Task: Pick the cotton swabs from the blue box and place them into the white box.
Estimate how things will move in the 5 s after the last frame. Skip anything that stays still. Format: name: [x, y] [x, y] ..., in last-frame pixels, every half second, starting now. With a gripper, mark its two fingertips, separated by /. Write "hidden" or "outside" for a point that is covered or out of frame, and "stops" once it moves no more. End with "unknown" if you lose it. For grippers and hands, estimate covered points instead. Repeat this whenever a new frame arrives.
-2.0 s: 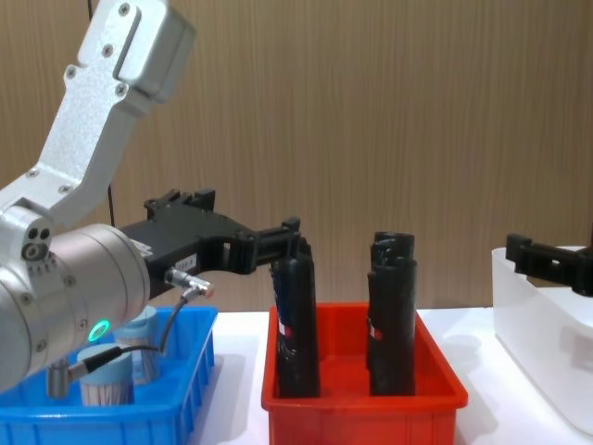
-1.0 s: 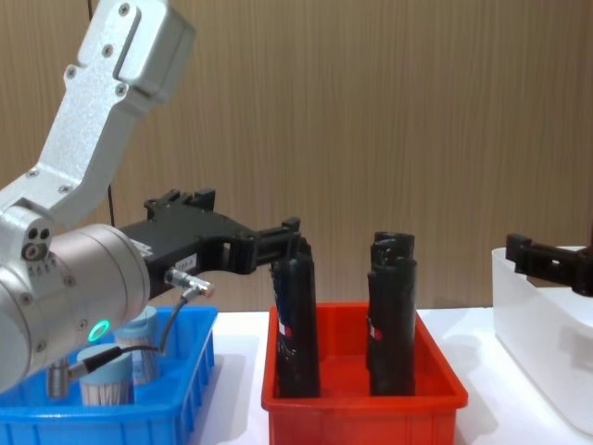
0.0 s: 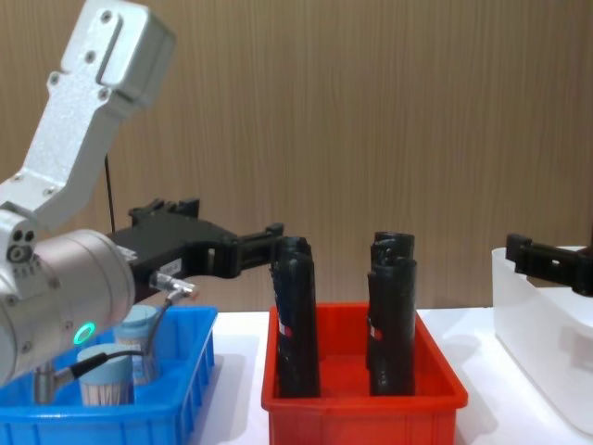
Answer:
clear cotton swab jar with blue lid: [107, 385] [107, 385] [107, 385] [107, 385] [107, 385] [107, 385] [107, 385] [107, 385] [110, 379] [115, 371] [120, 364]
left gripper: [194, 208]/[278, 236] [141, 239]/[225, 258] [87, 270]/[172, 280] [56, 296]/[139, 301] [57, 313]/[136, 317] [56, 325]/[131, 327] [66, 334]/[138, 336] [76, 342]/[145, 345] [86, 340]/[148, 342] [96, 334]/[151, 336] [105, 329]/[153, 330]

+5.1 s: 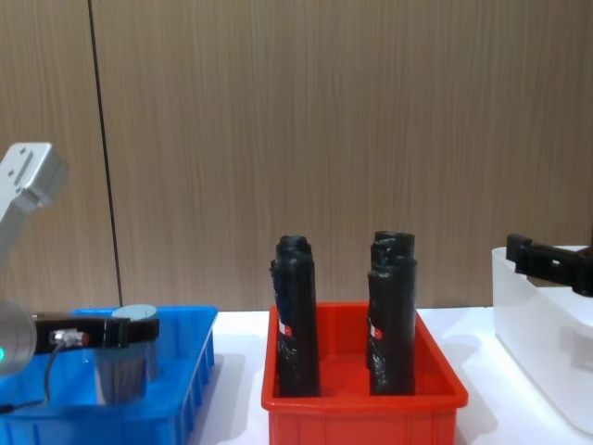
clear cotton swab jar with blue lid: [120, 362] [157, 298] [211, 256] [265, 240] [318, 229] [354, 220] [362, 215] [367, 212] stops
left gripper: [107, 328]/[154, 329] [147, 262]/[191, 263] [207, 218]/[244, 219] [265, 197]/[298, 197] [322, 181]/[352, 180] [360, 169]/[388, 167] [369, 163]/[396, 162] [375, 160]/[401, 159] stops
right gripper: [511, 248]/[591, 234] [511, 248]/[591, 234] [511, 248]/[591, 234] [511, 248]/[591, 234] [511, 248]/[591, 234] [510, 248]/[591, 234] [505, 249]/[589, 235] [484, 251]/[567, 235] [438, 254]/[516, 233] [392, 245]/[465, 226] [366, 240]/[432, 224]

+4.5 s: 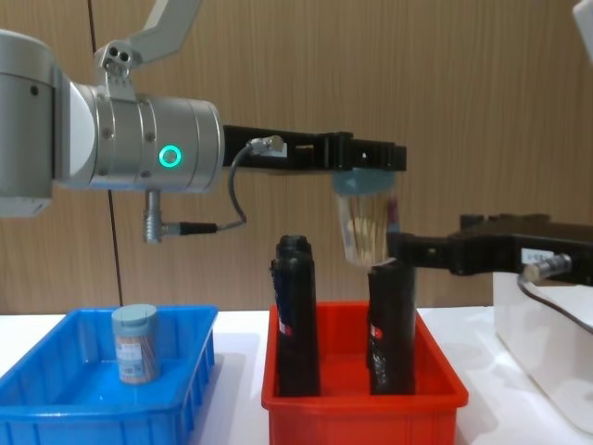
clear cotton swab jar with blue lid: [368, 211] [366, 211] [364, 211] [361, 210] [353, 207] [346, 204] [346, 209] [361, 232] [444, 236] [530, 235] [581, 230]
left gripper: [375, 160]/[402, 159] [375, 160]/[402, 159] [375, 160]/[402, 159] [374, 160]/[403, 158] [369, 158]/[407, 158] [364, 156]/[411, 158] stops
right gripper: [392, 245]/[465, 226] [366, 240]/[432, 224] [341, 235]/[399, 222] [319, 229]/[370, 218] [314, 220]/[355, 212] [309, 211]/[341, 206] [309, 218]/[341, 212] [327, 242]/[359, 235] [409, 246]/[445, 240] [497, 244]/[536, 240] [557, 240]/[586, 237]

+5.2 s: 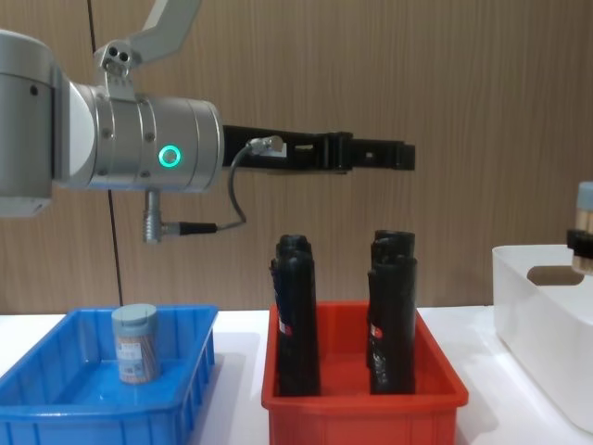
clear cotton swab jar with blue lid: [591, 229] [590, 253] hidden hidden hidden hidden hidden hidden hidden hidden hidden
left gripper: [364, 156]/[411, 158] [364, 156]/[411, 158] [364, 156]/[411, 158] [364, 156]/[411, 158] [364, 156]/[411, 158] [364, 156]/[411, 158] [364, 156]/[411, 158] [361, 158]/[409, 161] [348, 167]/[401, 171] [292, 194]/[363, 207] [248, 202]/[325, 228]
right gripper: [571, 240]/[591, 237] [570, 263]/[591, 261] [571, 269]/[591, 266] [572, 273]/[591, 268] [574, 266]/[591, 261] [575, 263]/[591, 258] [576, 261]/[591, 256] [575, 262]/[591, 256] [573, 263]/[591, 257] [562, 267]/[591, 260] [547, 269]/[591, 259]

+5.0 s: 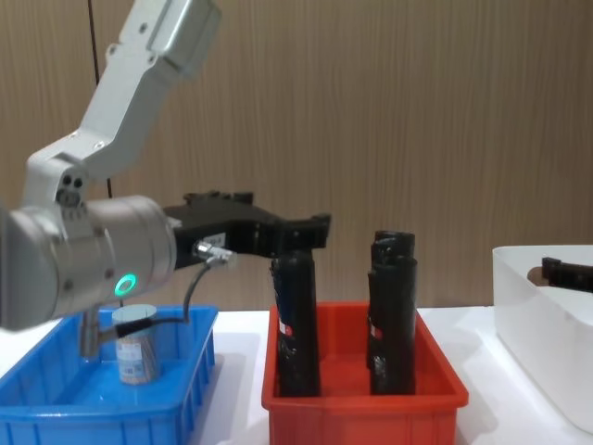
left gripper: [248, 202]/[325, 228] [213, 200]/[297, 231] stops
right gripper: [547, 269]/[591, 259] [529, 264]/[591, 251] [513, 251]/[591, 237] [494, 198]/[580, 185] [472, 125]/[562, 114] [450, 22]/[539, 16] [443, 0]/[531, 0] [437, 0]/[526, 0] [484, 158]/[571, 149] [510, 243]/[591, 230] [511, 248]/[591, 234]

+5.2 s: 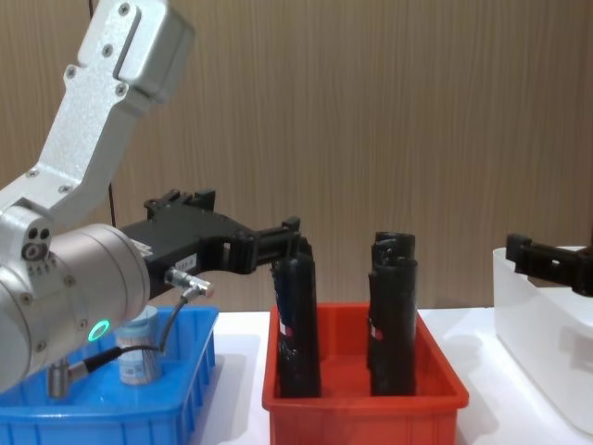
right gripper: [511, 248]/[591, 234] [511, 247]/[591, 233] [511, 247]/[591, 233] [493, 254]/[574, 236] [468, 268]/[539, 250] [448, 283]/[510, 272] [415, 289]/[473, 280] [397, 296]/[447, 284] [393, 296]/[440, 284] [389, 297]/[434, 284] [385, 298]/[427, 284]

